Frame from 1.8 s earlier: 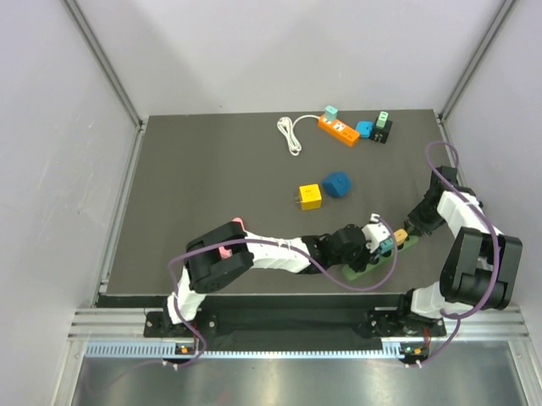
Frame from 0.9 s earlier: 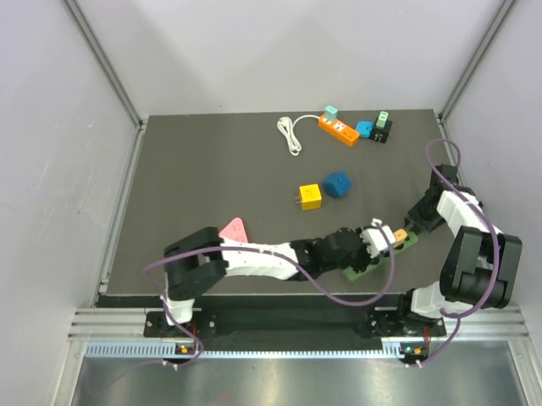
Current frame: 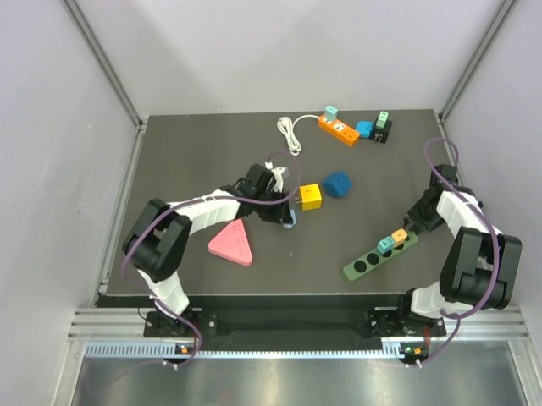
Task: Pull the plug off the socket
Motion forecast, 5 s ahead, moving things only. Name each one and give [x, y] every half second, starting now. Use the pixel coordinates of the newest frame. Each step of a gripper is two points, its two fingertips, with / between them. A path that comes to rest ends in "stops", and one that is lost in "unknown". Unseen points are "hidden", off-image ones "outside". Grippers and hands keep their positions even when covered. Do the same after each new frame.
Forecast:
robot's left gripper: [285, 221]/[292, 222] [270, 213]/[291, 216] [330, 221]/[345, 239] [366, 238]/[377, 259] [383, 241]/[387, 248] [387, 245]/[392, 252] [388, 246]/[392, 254] [377, 235]/[382, 242] stops

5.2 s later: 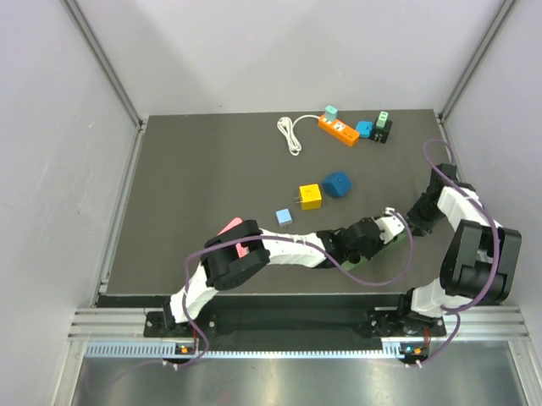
teal cube plug: hidden hidden hidden hidden [372, 220] [344, 215] [311, 223] [297, 221] [296, 217] hidden [296, 217]
robot's left gripper: [378, 236]/[382, 243] [376, 234]/[382, 241] [376, 235]/[381, 241] [376, 236]/[381, 242] [392, 235]/[398, 241] [320, 213]/[325, 217] [297, 226]/[303, 228] [288, 221]/[305, 227] [291, 187]/[307, 194] [356, 224]/[371, 243] [380, 220]/[393, 238]

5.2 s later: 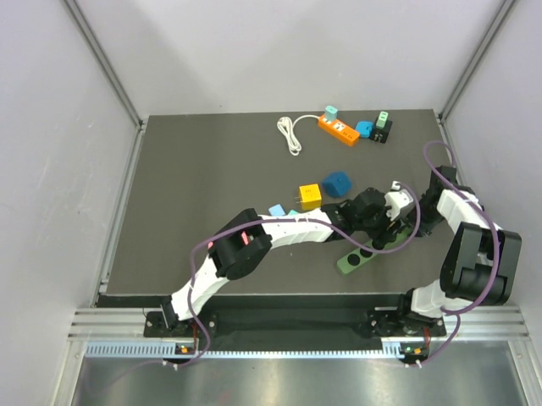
pale orange cube plug: hidden hidden [393, 229] [394, 230] [404, 232] [376, 226] [315, 214] [315, 220] stops
robot's left gripper: [384, 222]/[395, 237] [388, 227]/[393, 235] [388, 227]/[393, 234] [389, 229]/[394, 237] [396, 220]/[402, 227] [361, 218]/[367, 224] [312, 211]/[319, 214] [312, 217]/[321, 221] [304, 202]/[320, 209] [268, 207]/[285, 214] [272, 207]/[288, 214]
robot's right gripper: [403, 233]/[408, 236] [403, 233]/[408, 236] [403, 233]/[408, 236] [403, 233]/[408, 237] [403, 233]/[408, 236] [403, 233]/[408, 236] [403, 233]/[408, 236] [403, 232]/[408, 236] [403, 232]/[408, 236] [404, 230]/[410, 234] [414, 193]/[426, 201]

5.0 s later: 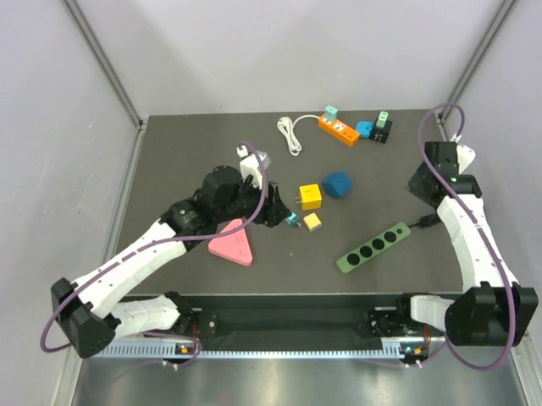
flat blue square plug: [364, 129] [364, 129] [364, 129] [364, 129] [364, 129] [364, 129] [363, 127] [367, 147] [360, 166] [344, 156] [336, 151]
black cube socket: [381, 132] [381, 132] [381, 132] [381, 132] [381, 132] [381, 132] [379, 130] [383, 150] [377, 170] [361, 156] [354, 151]
robot's left gripper: [274, 205]/[290, 212] [301, 164]/[316, 168] [319, 129]/[332, 134] [309, 133]/[322, 138] [308, 135]/[320, 140] [307, 135]/[319, 140] [307, 142]/[318, 146] [313, 142]/[325, 146] [319, 149]/[330, 150] [321, 147]/[332, 148] [326, 151]/[334, 151]
robot's right gripper: [415, 188]/[427, 197] [382, 134]/[406, 144] [370, 114]/[396, 121] [370, 128]/[393, 136] [369, 128]/[389, 136] [372, 126]/[389, 132] [373, 125]/[387, 131] [383, 144]/[398, 150] [371, 166]/[386, 171] [355, 155]/[369, 158] [348, 147]/[361, 149]

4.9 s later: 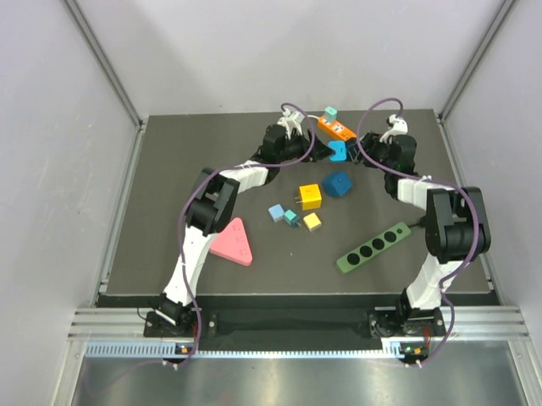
flat blue square plug: [337, 151] [329, 151] [327, 154] [324, 154] [305, 162] [290, 171] [282, 181] stops
black cube socket: [355, 151] [347, 151] [345, 154] [342, 154] [360, 154] [369, 154] [363, 151] [360, 153] [361, 168] stops
robot's left gripper: [324, 151]/[334, 152] [330, 151]/[332, 150] [326, 154]/[328, 153] [322, 154]/[323, 152] [299, 147]/[301, 147] [287, 176]/[290, 174] [272, 174]/[287, 168] [291, 136]/[307, 133] [313, 151]/[328, 150] [309, 161]/[324, 160] [310, 156]/[326, 155]
robot's right gripper: [349, 148]/[362, 150] [341, 149]/[354, 151] [341, 152]/[356, 155] [340, 151]/[355, 154] [372, 151]/[387, 156] [367, 150]/[382, 155] [356, 149]/[371, 153] [356, 147]/[371, 152] [356, 162]/[371, 166] [353, 160]/[371, 164] [351, 158]/[370, 162]

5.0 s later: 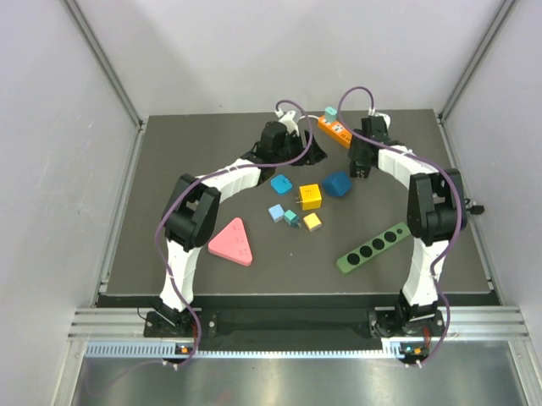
black cube socket: [360, 167] [358, 163] [358, 162] [352, 152] [325, 156] [319, 161] [312, 163] [312, 162] [310, 162] [308, 162] [306, 164]
mint green plug: hidden hidden [363, 154] [363, 147] [336, 151] [330, 156] [323, 156] [323, 154] [321, 153] [319, 153] [317, 155]
robot's left gripper: [311, 156]/[326, 155] [313, 156]/[329, 156] [310, 150]/[325, 159] [306, 151]/[320, 169] [305, 153]/[317, 176] [302, 155]/[315, 180] [303, 153]/[316, 177] [305, 156]/[314, 172] [302, 153]/[312, 168] [299, 156]/[309, 171] [297, 158]/[307, 172]
robot's right gripper: [352, 158]/[369, 161] [353, 154]/[368, 157] [355, 154]/[368, 158] [354, 140]/[366, 145] [322, 149]/[332, 152] [319, 154]/[329, 156] [311, 155]/[320, 157] [310, 154]/[319, 156] [307, 148]/[322, 149] [314, 146]/[324, 146] [314, 149]/[318, 149]

